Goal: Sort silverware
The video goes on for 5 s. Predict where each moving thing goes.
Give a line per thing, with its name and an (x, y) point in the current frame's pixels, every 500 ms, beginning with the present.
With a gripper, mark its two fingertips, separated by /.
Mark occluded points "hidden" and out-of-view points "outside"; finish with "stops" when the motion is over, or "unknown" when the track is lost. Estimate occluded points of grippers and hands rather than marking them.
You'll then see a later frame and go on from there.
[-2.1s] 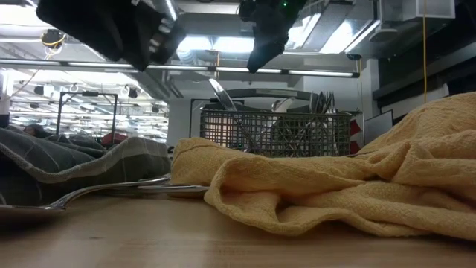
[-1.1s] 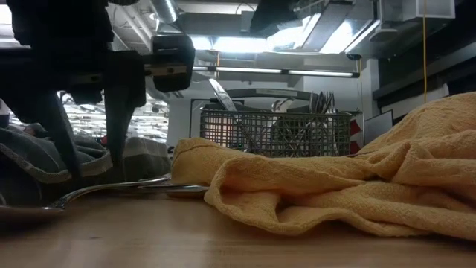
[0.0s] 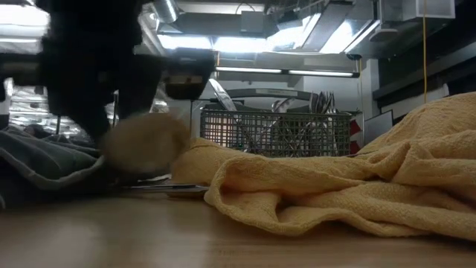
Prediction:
silver spoon: (144, 147) (238, 73) (277, 38) (289, 48) (307, 70) (315, 91) (313, 113) (309, 124) stops
robot's left gripper: (133, 167)/(130, 167) (278, 42)/(277, 42) (294, 15)/(295, 15) (293, 34)/(293, 34) (320, 60)/(320, 60) (318, 99)/(319, 98) (316, 107)/(317, 107) (317, 101)/(324, 99) (311, 64)/(317, 58) (259, 74)/(262, 68) (251, 79)/(254, 74)
robot's right gripper: outside outside outside outside outside outside outside (354, 13)/(357, 17) (400, 41)/(408, 46) (463, 103)/outside outside

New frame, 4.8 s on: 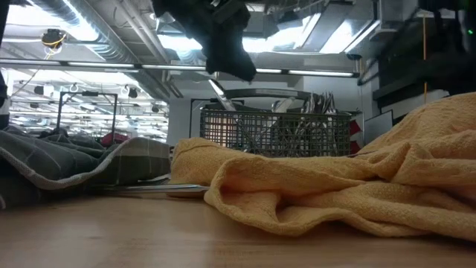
silver fork: hidden hidden hidden hidden hidden (382, 43) (378, 52) (368, 60) (357, 58) (345, 57) (330, 76)
robot's right gripper: outside outside outside outside (433, 143)/(435, 144) (380, 46)/(381, 47) (376, 51)/(377, 52) (365, 59)/(366, 60) (352, 44)/(353, 44) (335, 48)/(336, 48) (322, 72)/(323, 72)

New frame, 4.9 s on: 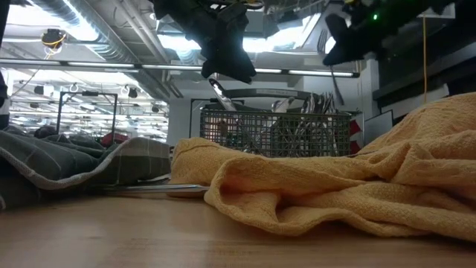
silver fork: (332, 69) (325, 106) (324, 114) (323, 122) stops
robot's left gripper: (250, 81)/(254, 76) (237, 92)/(242, 86) (183, 114)/(191, 109) (203, 103)/(211, 93) (258, 100)/(260, 92) (267, 132)/(255, 139) (264, 154)/(249, 163) (262, 174)/(246, 182) (270, 153)/(254, 162) (269, 159)/(254, 168) (264, 182)/(248, 190)
robot's right gripper: (324, 64)/(325, 64) (325, 101)/(325, 101) (328, 108)/(329, 109) (325, 107)/(331, 110) (324, 105)/(331, 108) (310, 76)/(315, 81) (301, 44)/(304, 52) stops

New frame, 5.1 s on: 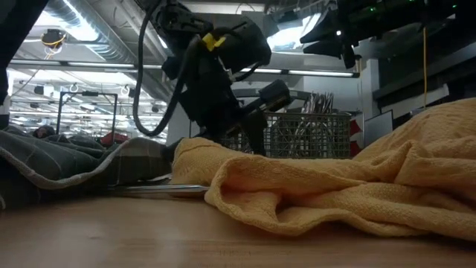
silver fork: hidden hidden hidden (285, 83) (314, 37) (321, 49) (329, 80) (323, 101) (316, 125) stops
robot's left gripper: (262, 183)/(246, 191) (245, 193)/(244, 194) (256, 161)/(256, 161) (299, 64)/(298, 64) (318, 11)/(318, 11) (324, 29)/(324, 29) (332, 74)/(332, 74) (331, 89)/(333, 88) (334, 81)/(339, 77) (323, 44)/(327, 38) (264, 48)/(265, 45)
robot's right gripper: (301, 42)/(303, 51) (301, 42)/(303, 51) (300, 41)/(303, 50) (301, 42)/(303, 50) (306, 38)/(310, 43) (315, 10)/(319, 16) (315, 11)/(319, 17) (314, 15)/(318, 21) (314, 19)/(318, 24) (309, 17)/(311, 24) (314, 28)/(314, 40)

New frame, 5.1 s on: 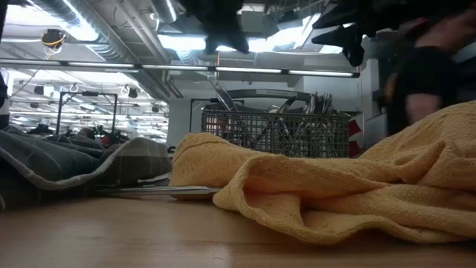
silver fork: hidden hidden hidden hidden hidden hidden hidden hidden hidden (343, 37) (346, 64)
robot's left gripper: (249, 52)/(250, 50) (186, 40)/(186, 39) (157, 11)/(156, 9) outside outside outside (94, 25)/(94, 22) (74, 39)/(72, 35) (75, 44)/(72, 39) (77, 51)/(74, 46) (79, 52)/(76, 48)
robot's right gripper: (313, 29)/(312, 42) (303, 103)/(308, 115) (313, 167)/(321, 174) (322, 181)/(329, 184) (326, 191)/(327, 191) (282, 141)/(282, 141) (253, 59)/(253, 59) (280, 28)/(281, 29) (329, 7)/(330, 7) (337, 41)/(338, 41) (343, 64)/(344, 65)

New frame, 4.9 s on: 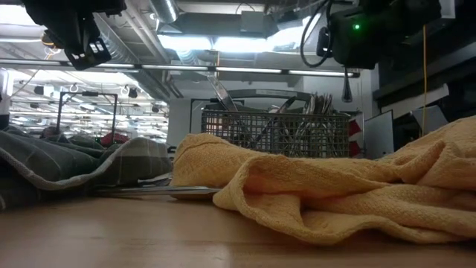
silver fork: (346, 67) (344, 54) (344, 54) (336, 73) (331, 91) (329, 106) (327, 124) stops
robot's left gripper: (79, 52)/(76, 48) (81, 53)/(78, 48) (84, 55)/(81, 50) (88, 57)/(86, 53) (88, 57)/(86, 53) (89, 58)/(87, 54) (89, 58)/(87, 54) (91, 56)/(88, 52) (45, 36)/(38, 30) outside outside
robot's right gripper: (343, 65)/(344, 65) (341, 54)/(342, 55) (341, 54)/(342, 54) (333, 64)/(335, 65) (327, 84)/(328, 84) (328, 93)/(330, 93) (324, 92)/(336, 91) (305, 31)/(315, 29) outside outside outside

